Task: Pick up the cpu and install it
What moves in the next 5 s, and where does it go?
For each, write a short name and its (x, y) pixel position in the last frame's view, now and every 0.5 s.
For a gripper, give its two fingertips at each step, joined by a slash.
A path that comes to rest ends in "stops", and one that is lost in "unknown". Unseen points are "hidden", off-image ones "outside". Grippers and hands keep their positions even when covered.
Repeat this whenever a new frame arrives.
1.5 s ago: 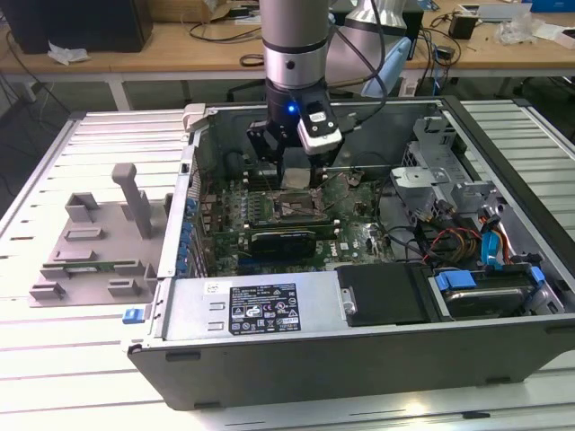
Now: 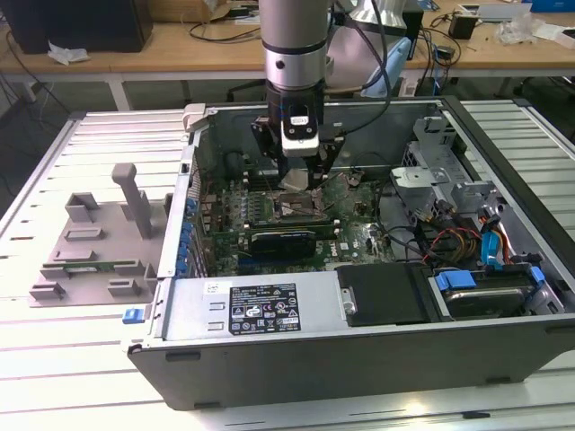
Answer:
silver square CPU: (295, 180) (294, 181) (294, 182) (294, 183) (294, 184) (294, 186) (295, 187) (295, 188) (296, 190) stops
gripper: (311, 188)/(286, 179) (310, 190)/(288, 179) (309, 192)/(289, 179) (308, 193)/(290, 179) (307, 195)/(291, 180) (305, 197)/(293, 180) (303, 199)/(295, 181) (301, 200)/(296, 182) stops

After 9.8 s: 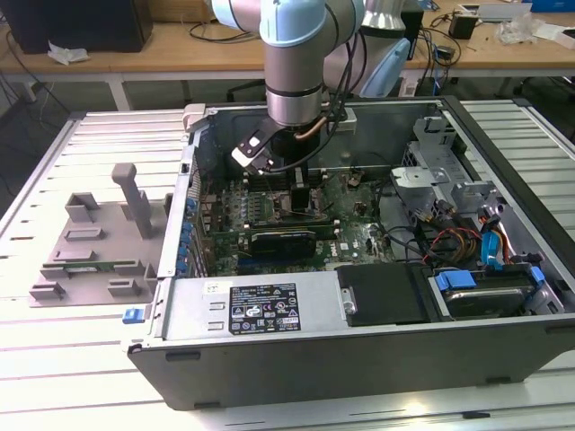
gripper: (298, 217)/(296, 199) (299, 218)/(296, 198) (299, 217)/(296, 197) (299, 215)/(296, 195) (299, 214)/(296, 194) (299, 214)/(296, 194) (299, 214)/(296, 194) (299, 209)/(296, 189) (299, 208)/(296, 189) (298, 202)/(297, 197) (298, 200)/(297, 199)

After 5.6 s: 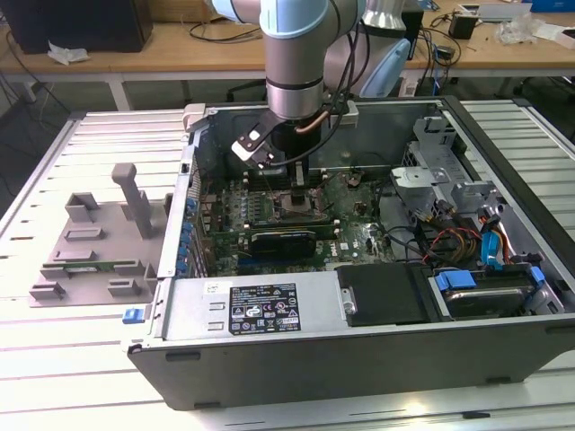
gripper: (297, 202)/(297, 202) (297, 204)/(297, 203) (297, 204)/(297, 204) (298, 203)/(298, 203) (298, 198)/(298, 197) (298, 186)/(298, 186) stops

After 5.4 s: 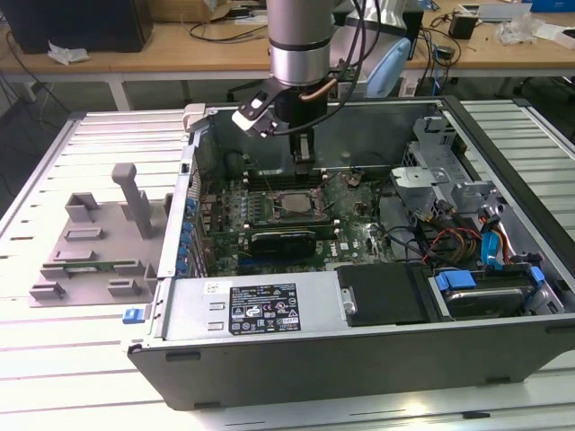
gripper: (302, 182)/(302, 182) (315, 182)/(314, 181) (315, 176)/(315, 176) (322, 176)/(322, 176) (336, 176)/(336, 176) (348, 176)/(348, 175) (356, 177)/(356, 177) (357, 182)/(357, 182) (356, 185)/(356, 185) (356, 186)/(356, 185) (349, 186)/(349, 185)

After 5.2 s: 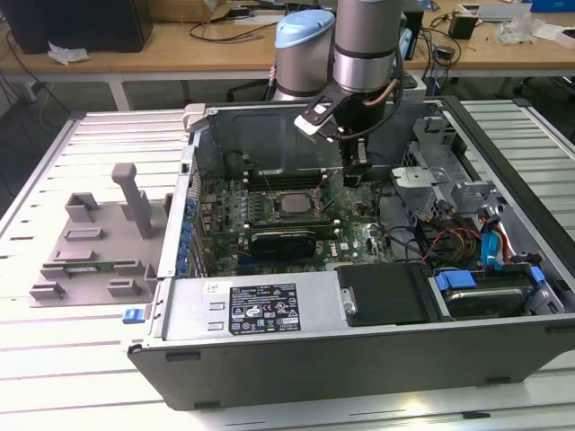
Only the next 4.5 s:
metal CPU socket load plate: (331, 190) (326, 189) (321, 187) (319, 186) (318, 186) (317, 186) (316, 186) (314, 186) stops
gripper: (347, 186)/(347, 186) (340, 186)/(340, 186) (332, 186)/(332, 186) (329, 186)/(329, 186) (327, 186)/(327, 186) (327, 188)/(327, 188) (326, 189)/(326, 189) (324, 191)/(324, 190) (324, 191)/(324, 191) (317, 191)/(317, 191)

